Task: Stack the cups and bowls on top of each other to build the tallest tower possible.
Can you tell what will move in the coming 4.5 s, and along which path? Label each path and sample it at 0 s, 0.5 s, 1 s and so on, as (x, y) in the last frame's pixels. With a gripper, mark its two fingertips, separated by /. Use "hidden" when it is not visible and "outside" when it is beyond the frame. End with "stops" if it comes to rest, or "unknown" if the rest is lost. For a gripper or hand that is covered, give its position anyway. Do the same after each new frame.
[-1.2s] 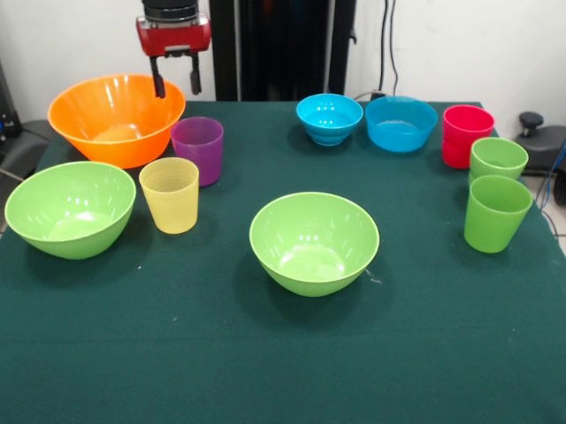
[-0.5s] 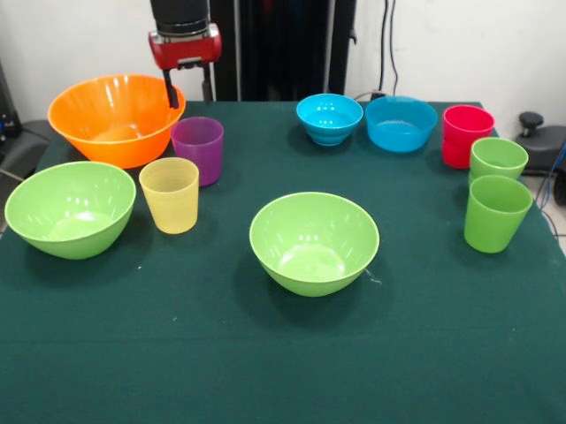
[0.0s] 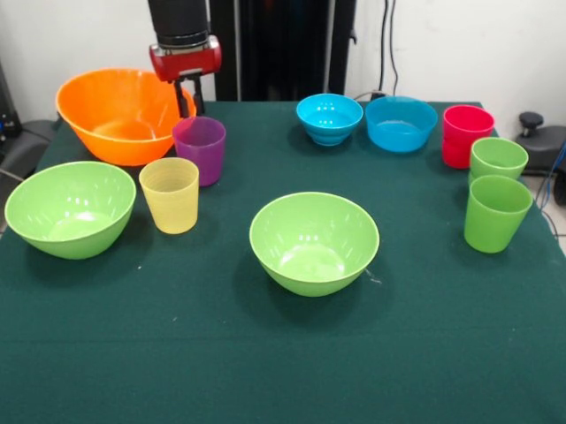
orange bowl: (126, 116) (114, 116) (104, 115) (110, 111) (118, 92) (121, 64) (136, 45) (207, 63) (291, 96) (351, 118)
gripper: (197, 116)/(193, 116) (185, 109)/(182, 109) (171, 95)/(171, 95) (166, 83)/(166, 83) (168, 56)/(168, 56) (164, 23)/(164, 23) (185, 2)/(185, 2) (271, 24)/(271, 24) (361, 55)/(361, 55) (427, 76)/(427, 76)

